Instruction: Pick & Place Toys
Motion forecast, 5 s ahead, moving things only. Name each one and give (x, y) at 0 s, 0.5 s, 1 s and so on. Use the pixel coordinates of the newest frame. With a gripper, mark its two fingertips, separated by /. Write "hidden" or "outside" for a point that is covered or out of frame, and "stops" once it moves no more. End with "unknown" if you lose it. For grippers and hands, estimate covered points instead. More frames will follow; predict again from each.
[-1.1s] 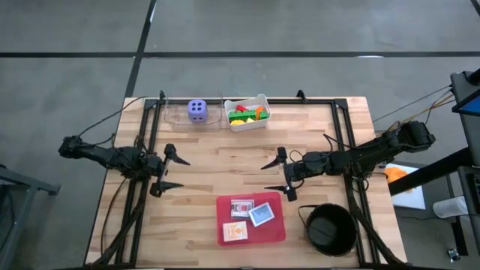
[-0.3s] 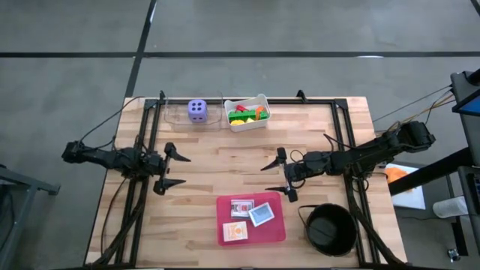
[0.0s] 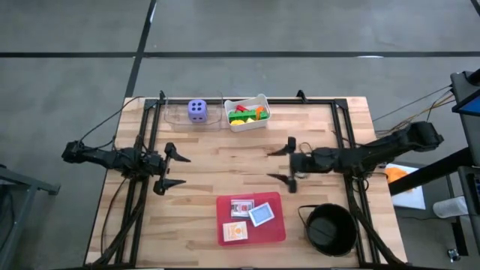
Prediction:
robot's right gripper: (266, 171)/(267, 154) (304, 177)/(299, 159) (312, 173)/(308, 155) (306, 169)/(305, 152) stops

